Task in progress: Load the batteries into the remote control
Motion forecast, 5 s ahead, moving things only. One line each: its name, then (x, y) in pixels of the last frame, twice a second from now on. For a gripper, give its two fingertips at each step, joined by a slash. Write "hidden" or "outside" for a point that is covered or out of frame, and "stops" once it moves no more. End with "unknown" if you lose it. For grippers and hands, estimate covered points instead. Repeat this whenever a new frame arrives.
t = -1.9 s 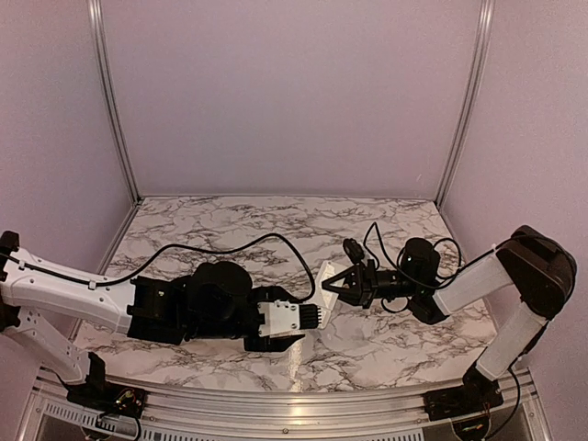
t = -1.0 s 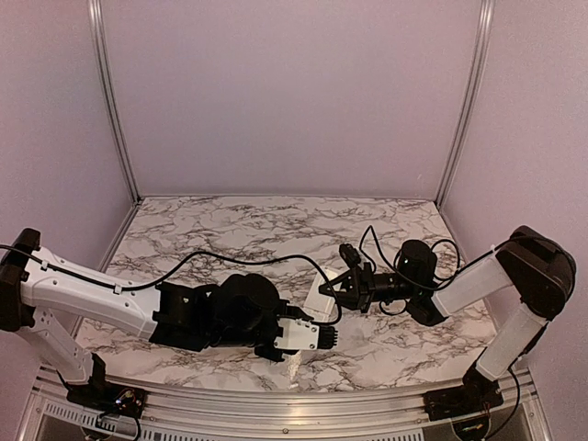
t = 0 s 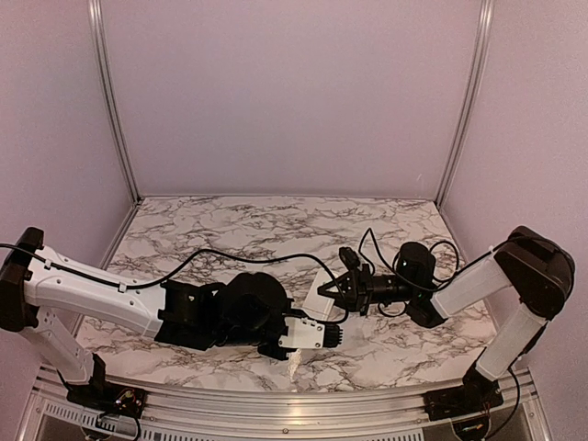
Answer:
white remote control: (317, 303) (309, 313) (308, 313) (320, 292) (324, 281) (319, 283) (313, 288) (308, 289) (314, 280) (317, 271) (317, 269)
robot's left gripper: (312, 320)/(312, 329) (307, 326)/(306, 333) (306, 325)/(305, 334) (304, 308)/(303, 340) (270, 279)/(285, 327) (284, 292)/(298, 337) (295, 299)/(304, 325) (294, 311)/(298, 328) (291, 295)/(301, 329) (282, 264)/(311, 291) (308, 266)/(342, 287)
robot's right gripper: (318, 291)/(318, 295) (313, 298)/(313, 301) (311, 298)/(312, 302) (320, 287)/(320, 290) (323, 273)/(323, 274) (316, 274)/(315, 275) (309, 280)/(308, 281) (304, 284)/(302, 285) (307, 280)/(306, 281) (316, 264)/(317, 265) (316, 265)/(318, 266)

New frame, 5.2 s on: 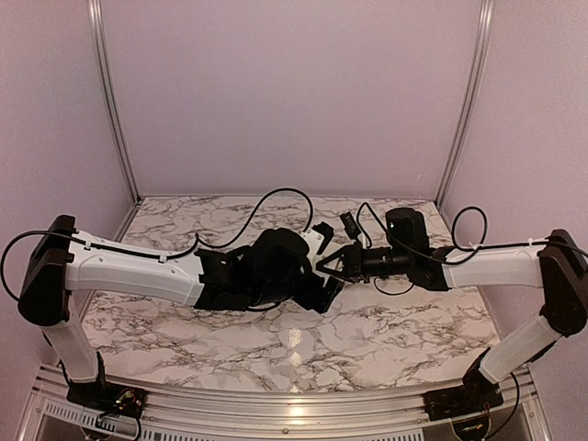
white remote control: (317, 270) (315, 271) (312, 268) (310, 260) (321, 247) (322, 256) (321, 252) (316, 238) (311, 285) (313, 299) (312, 301)
robot's left gripper: (308, 266)/(341, 286) (299, 272)/(331, 289) (305, 274)/(330, 286) (304, 270)/(323, 280) (324, 255)/(334, 270) (328, 263)/(333, 279) (327, 259)/(333, 277) (275, 226)/(294, 246) (214, 226)/(245, 223) (192, 247)/(223, 239) (197, 253)/(227, 247)
robot's right gripper: (317, 267)/(319, 268) (317, 267)/(319, 268) (315, 266)/(317, 267) (326, 240)/(336, 244) (346, 236)/(338, 217) (333, 248)/(321, 229) (327, 245)/(318, 233) (316, 222)/(318, 216) (296, 276)/(309, 268) (298, 294)/(311, 284) (295, 302)/(308, 291)

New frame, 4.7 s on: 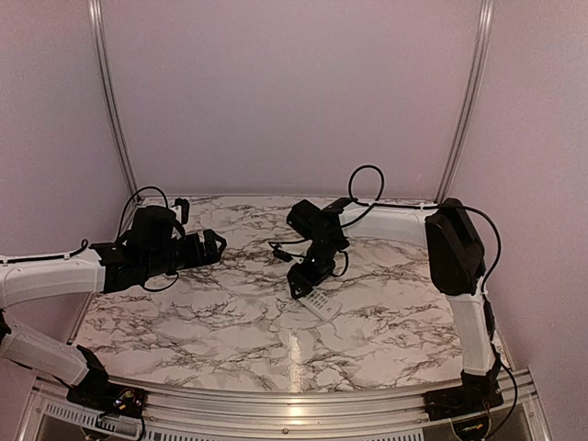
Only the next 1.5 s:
robot's left gripper: (194, 249)/(224, 242) (199, 255)/(229, 250) (209, 232)/(240, 227) (213, 203)/(243, 197)
robot's right gripper: (296, 298)/(309, 288) (290, 305)/(307, 290) (286, 282)/(308, 266) (353, 224)/(374, 223)

